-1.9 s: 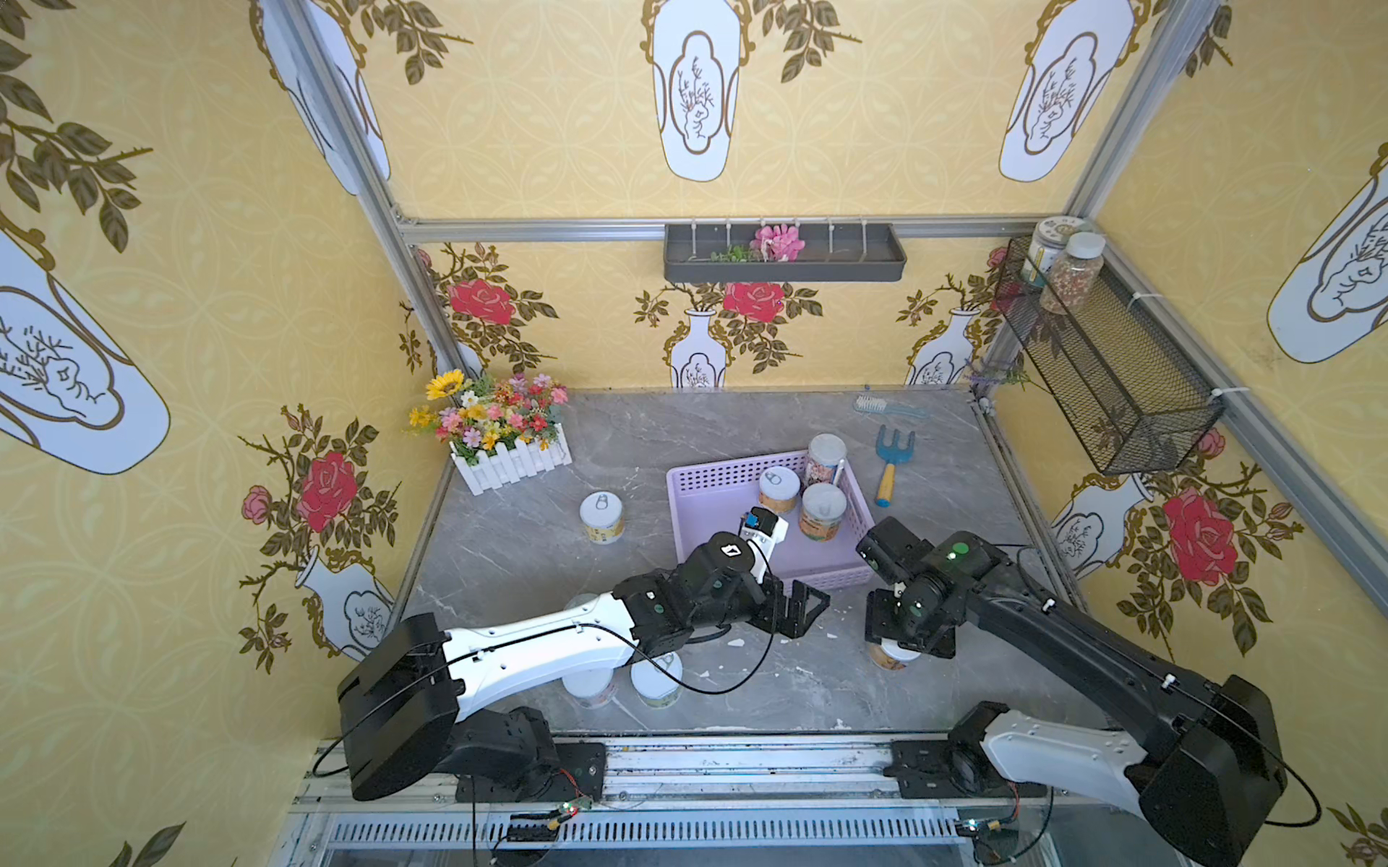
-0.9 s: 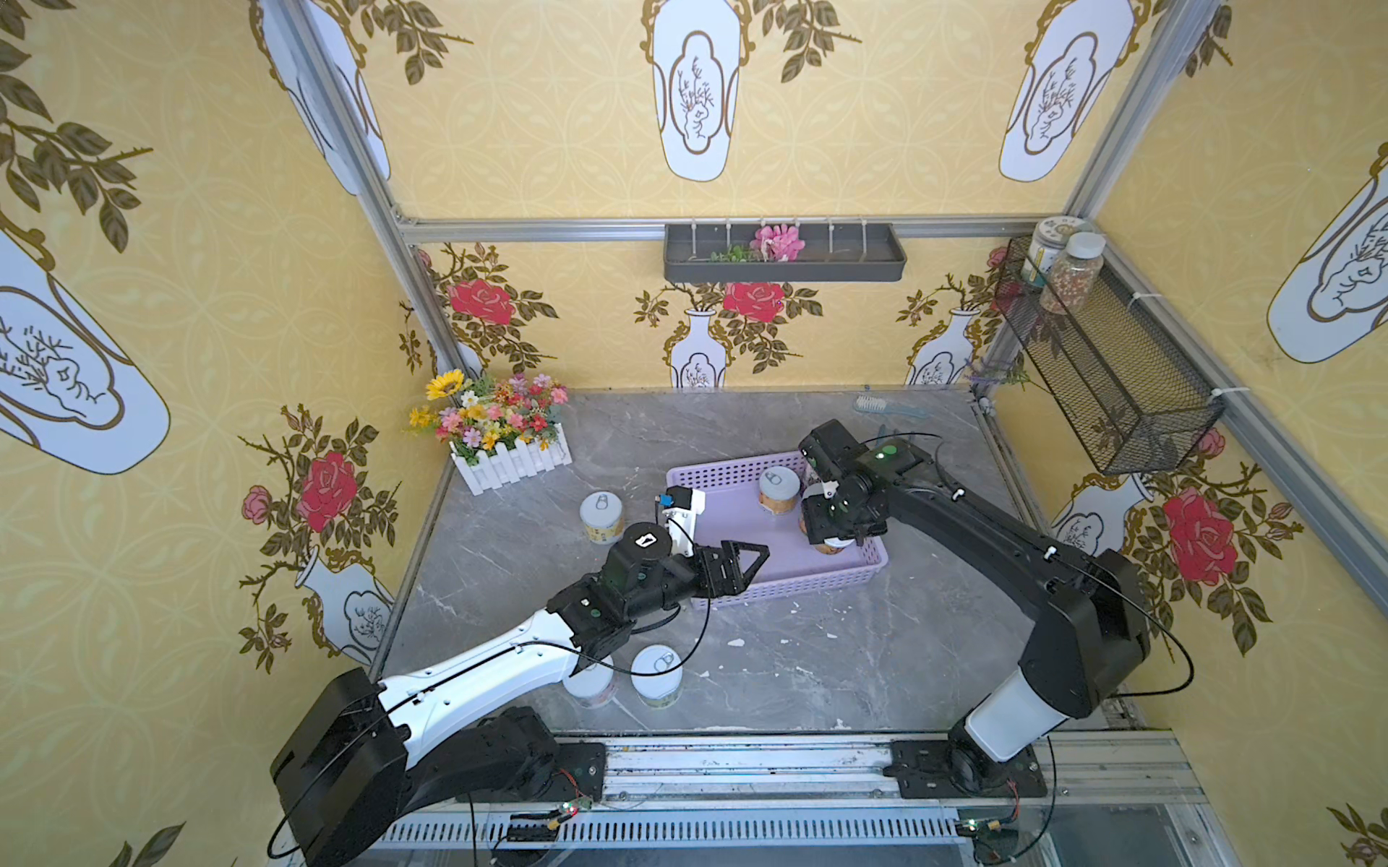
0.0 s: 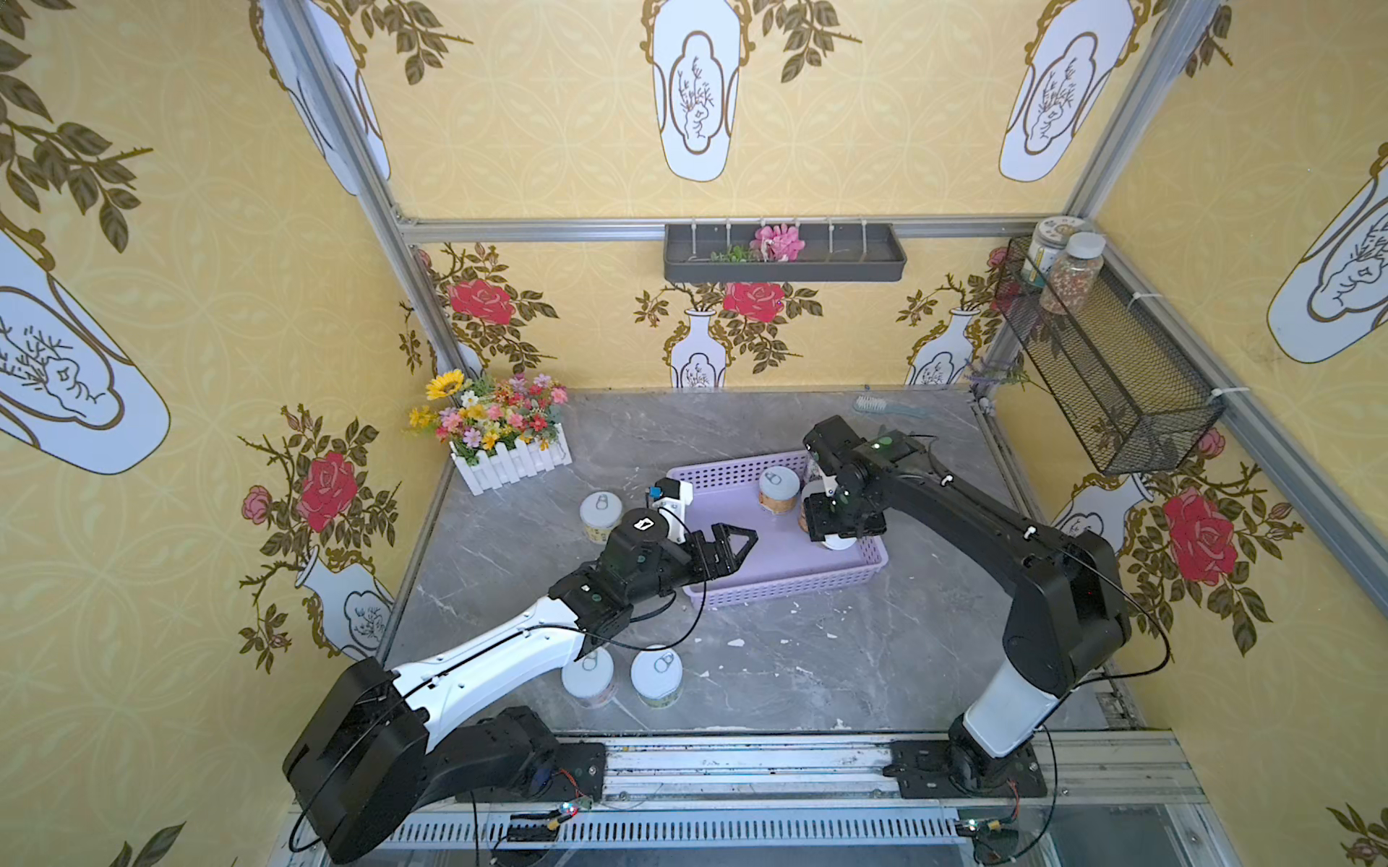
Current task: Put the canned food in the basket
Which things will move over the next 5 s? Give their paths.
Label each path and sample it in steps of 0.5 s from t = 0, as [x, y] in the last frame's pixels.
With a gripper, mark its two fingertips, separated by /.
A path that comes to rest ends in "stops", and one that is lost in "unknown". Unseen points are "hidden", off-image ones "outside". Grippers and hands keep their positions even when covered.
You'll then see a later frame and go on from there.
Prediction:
robot's left gripper: [718, 547]/[756, 536] [719, 550]/[758, 539] [718, 551]/[756, 541] [718, 552]/[756, 542] [724, 554]/[763, 545] [726, 554]/[764, 545] [678, 530]/[728, 518] [601, 534]/[653, 513] [584, 520]/[635, 501] [576, 516]/[627, 501] [575, 517]/[624, 506]
robot's right gripper: [815, 533]/[855, 529] [798, 536]/[836, 532] [799, 542]/[837, 536] [821, 548]/[859, 540] [826, 549]/[863, 541] [820, 547]/[868, 540] [797, 543]/[852, 531] [723, 563]/[776, 554] [673, 563]/[719, 553] [686, 561]/[732, 551] [690, 566]/[736, 556]

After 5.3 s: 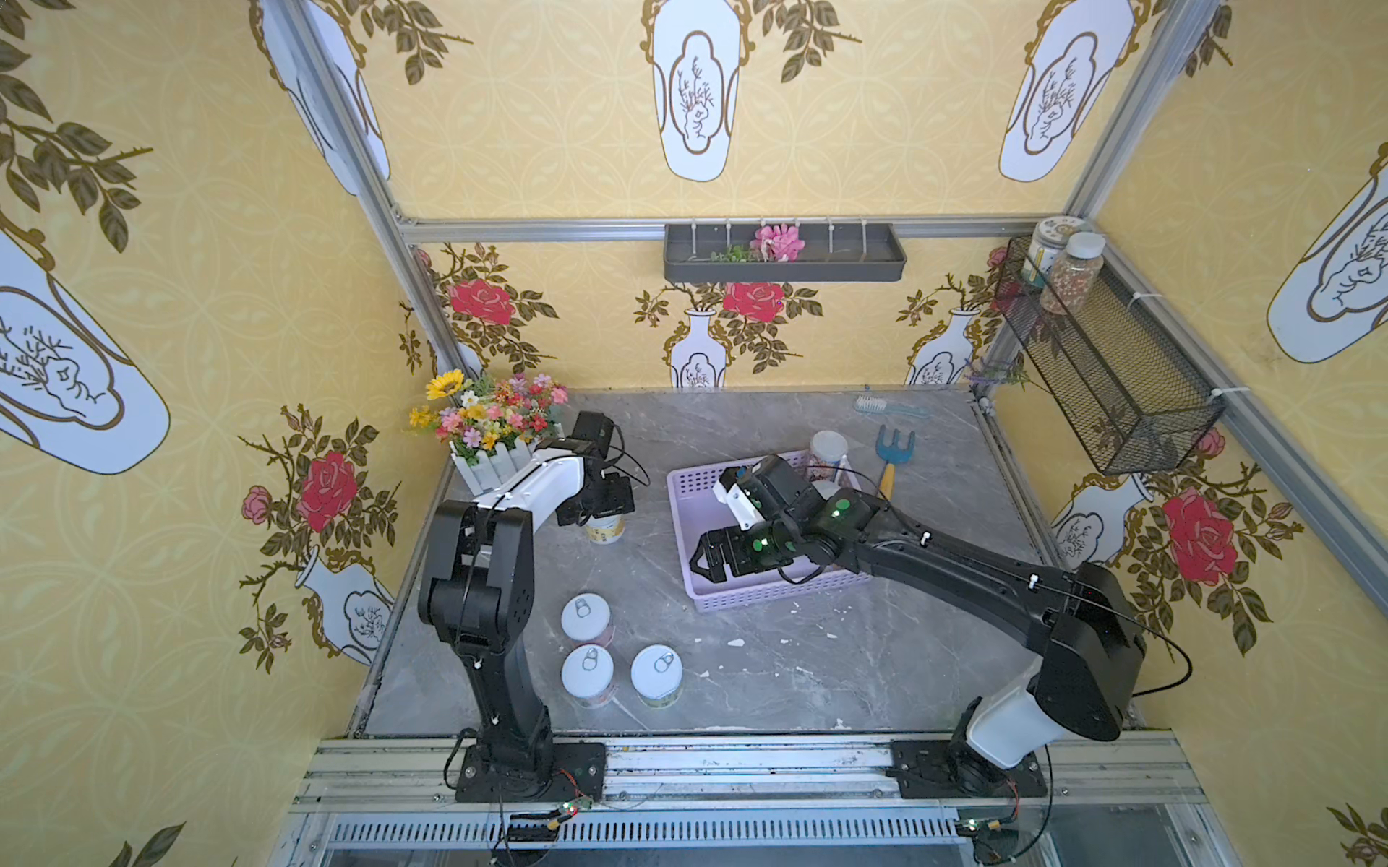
yellow pull-tab can: [603, 516] [602, 516] [602, 515] [609, 505] hidden [742, 514] [774, 520] stops
robot's left gripper: [578, 517]/[623, 507] [582, 518]/[622, 509] [575, 513]/[617, 504] [606, 499]/[650, 494] [665, 498]/[711, 499] [719, 502]/[763, 507] [750, 511]/[793, 512] [762, 513]/[804, 514] [765, 514]/[805, 517] [763, 512]/[811, 514] [759, 490]/[814, 490]
robot's right gripper: [692, 566]/[738, 556] [692, 566]/[739, 556] [693, 564]/[740, 554] [706, 551]/[754, 542] [748, 538]/[799, 535] [809, 524]/[862, 535] [845, 530]/[895, 547] [849, 538]/[898, 556] stops

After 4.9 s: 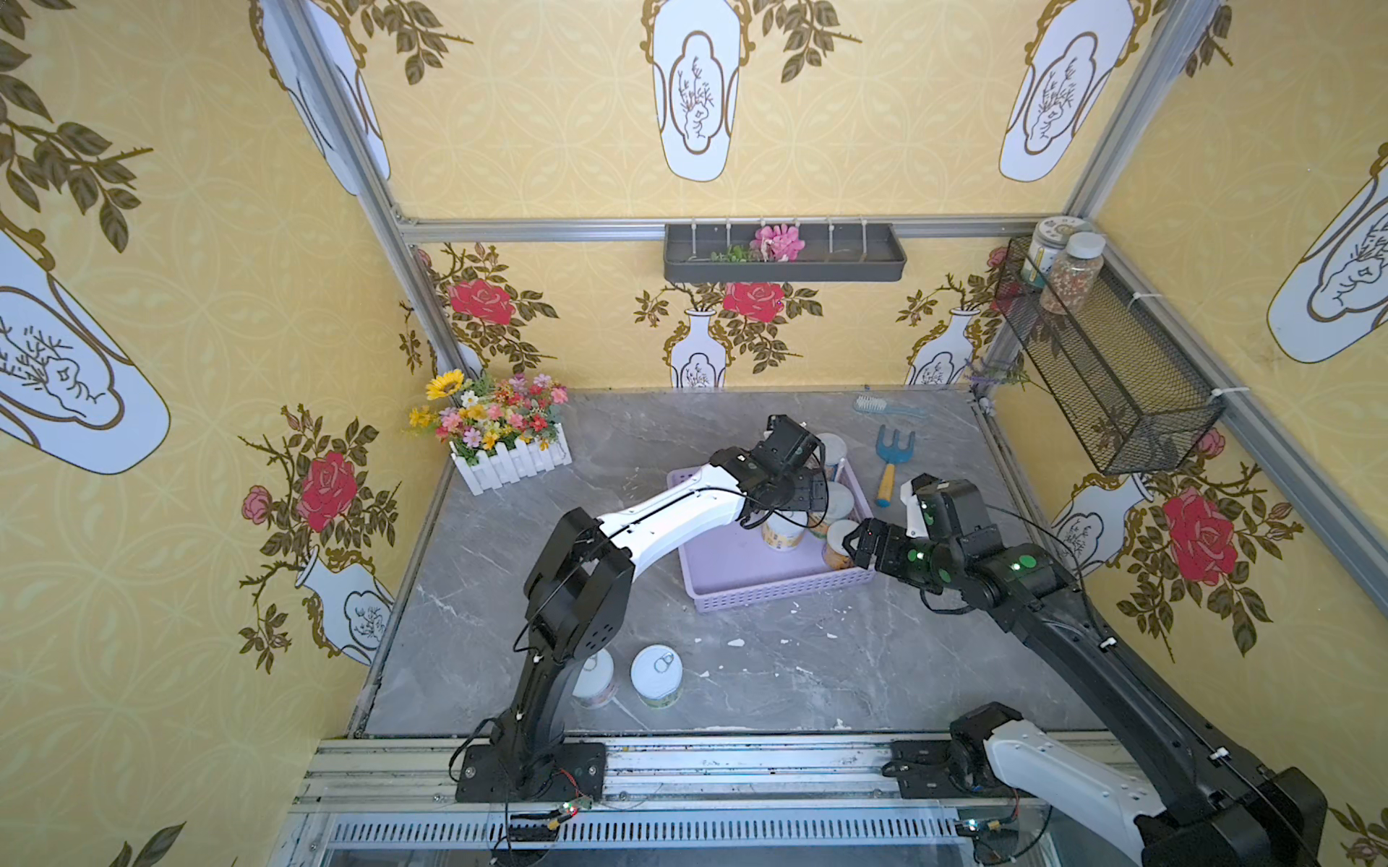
green pull-tab can: [657, 674] [657, 674] [657, 674] [657, 674] [657, 674] [657, 674] [657, 674] [657, 674] [685, 635] [734, 584] [765, 561]
robot's left gripper: [764, 491]/[818, 492] [711, 521]/[764, 521] [627, 582]/[678, 566] [596, 643]/[647, 618] [581, 656]/[624, 617] [562, 647]/[603, 605] [561, 647]/[601, 605] [562, 645]/[601, 604] [572, 610]/[614, 576] [657, 585]/[705, 570] [686, 582]/[735, 575]
robot's right gripper: [845, 541]/[894, 560] [782, 569]/[832, 568] [692, 640]/[737, 607] [660, 684]/[701, 638] [652, 699]/[691, 650] [640, 697]/[679, 647] [634, 695]/[668, 652] [635, 692]/[666, 652] [664, 650]/[700, 618] [722, 569]/[763, 559] [747, 544]/[789, 544]

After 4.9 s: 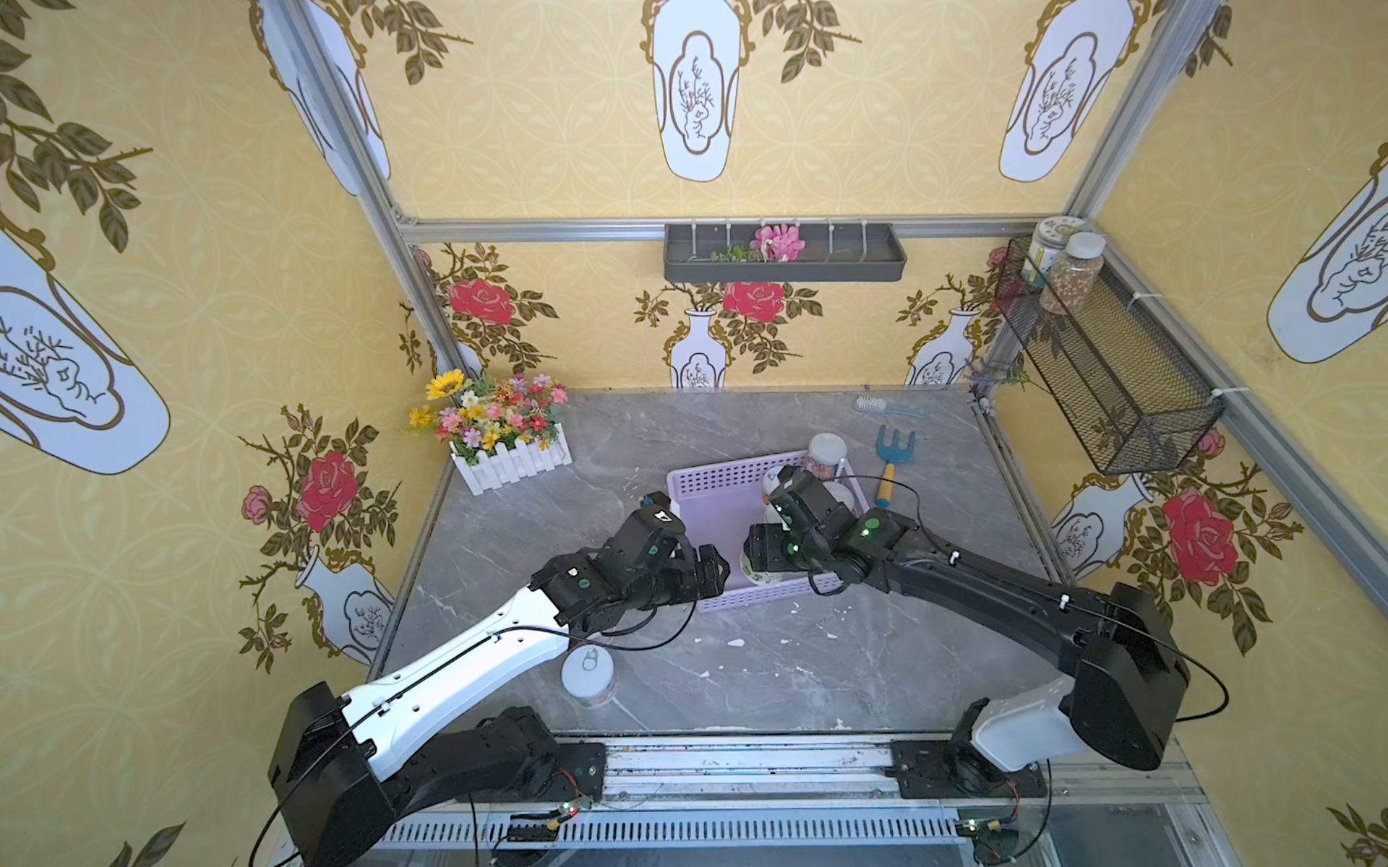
green pull-tab can: [763, 561] [770, 561] [780, 560] [796, 557] [804, 557] [808, 557] hidden hidden [809, 557] stops
robot's left gripper: [681, 580]/[729, 570] [689, 585]/[740, 580] [689, 588]/[741, 583] [708, 589]/[759, 587] [707, 589]/[760, 587] [699, 592]/[753, 588] [642, 596]/[697, 579] [573, 623]/[628, 591] [560, 627]/[612, 593] [563, 635]/[607, 605] [566, 632]/[607, 605]
robot's right gripper: [747, 547]/[788, 546] [747, 543]/[788, 544] [764, 551]/[807, 549] [782, 551]/[825, 549] [787, 555]/[829, 552] [784, 552]/[833, 549] [750, 561]/[803, 549] [699, 588]/[748, 565] [682, 604]/[728, 575] stops

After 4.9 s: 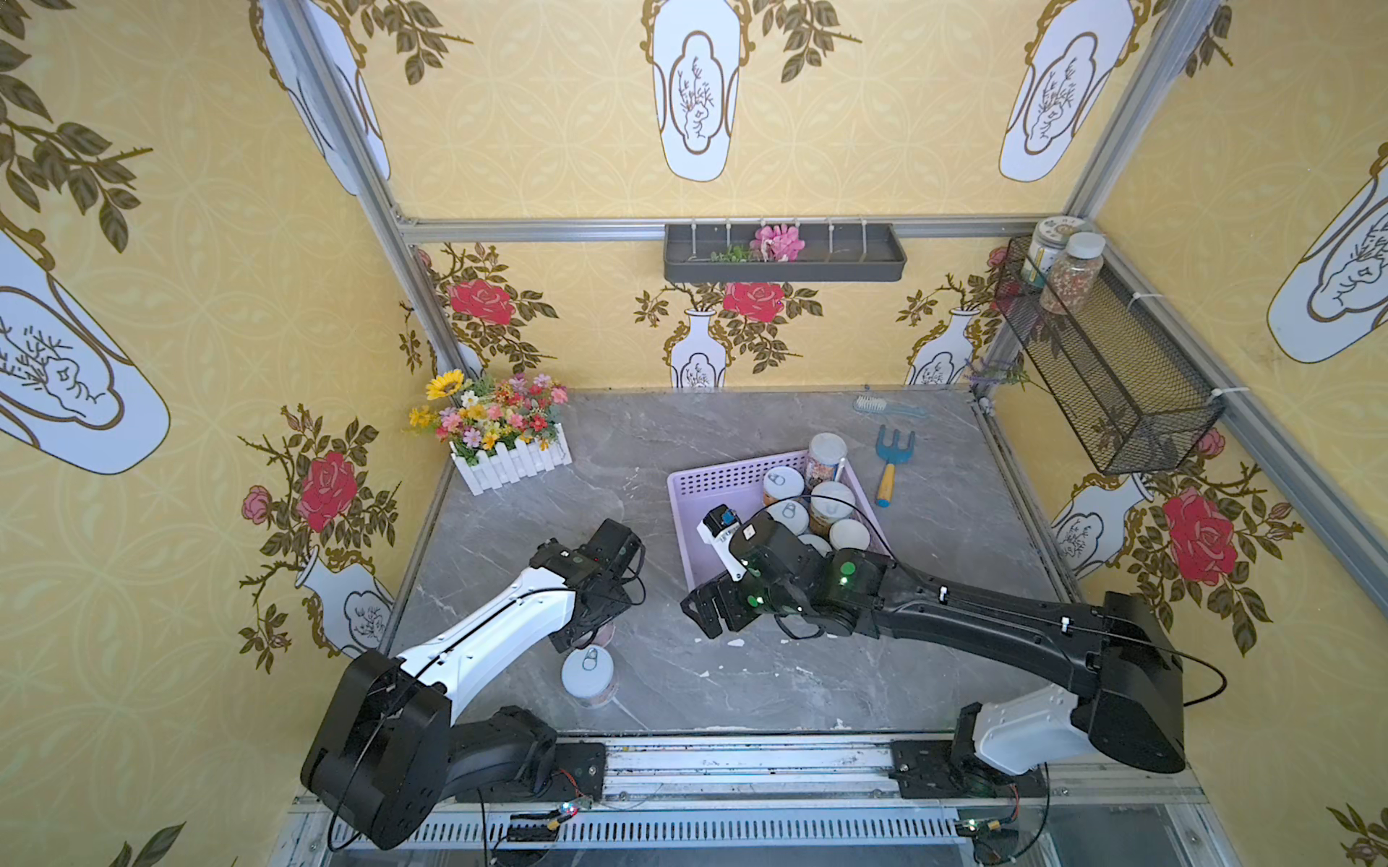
pink pull-tab can: [586, 620] [590, 619] [597, 606] [643, 566] [698, 525] [727, 502] [738, 494] stops
robot's left gripper: [565, 632]/[607, 605] [567, 630]/[608, 603] [569, 608]/[611, 582] [614, 563]/[660, 545] [669, 530]/[717, 522] [703, 493]/[746, 489] [715, 484]/[756, 481] stops
robot's right gripper: [683, 607]/[729, 578] [682, 606]/[728, 577] [686, 606]/[732, 577] [728, 569]/[773, 556] [769, 552]/[817, 547] [785, 543]/[836, 537] [785, 536]/[835, 521] [795, 549]/[846, 534] [795, 556]/[845, 541] stops

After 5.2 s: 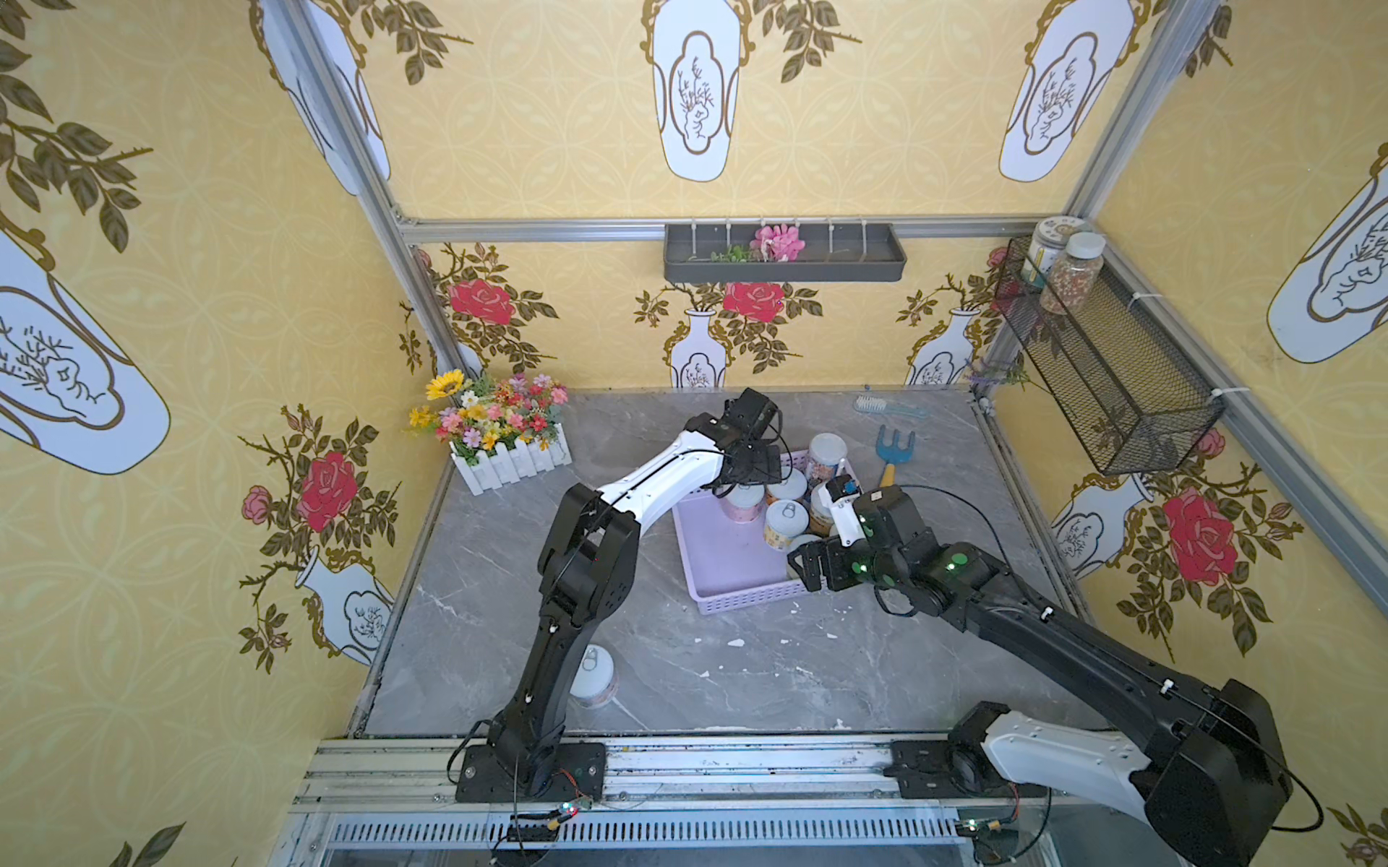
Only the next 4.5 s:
pale pull-tab can: [588, 674] [588, 674] [588, 674] [588, 674] [588, 674] [588, 674] [588, 674] [594, 674] [631, 645] [683, 591]
robot's left gripper: [720, 475]/[770, 470] [701, 477]/[755, 468] [601, 543]/[653, 518] [548, 598]/[598, 559] [526, 630]/[568, 581] [521, 641]/[557, 586] [514, 642]/[547, 584] [517, 642]/[550, 585] [540, 625]/[576, 574] [594, 584]/[638, 547]
robot's right gripper: [790, 558]/[838, 545] [746, 582]/[794, 558] [654, 641]/[693, 595] [609, 693]/[641, 635] [583, 706]/[612, 646] [572, 699]/[601, 641] [568, 698]/[594, 649] [575, 698]/[599, 652] [600, 681]/[626, 638] [651, 608]/[684, 577]

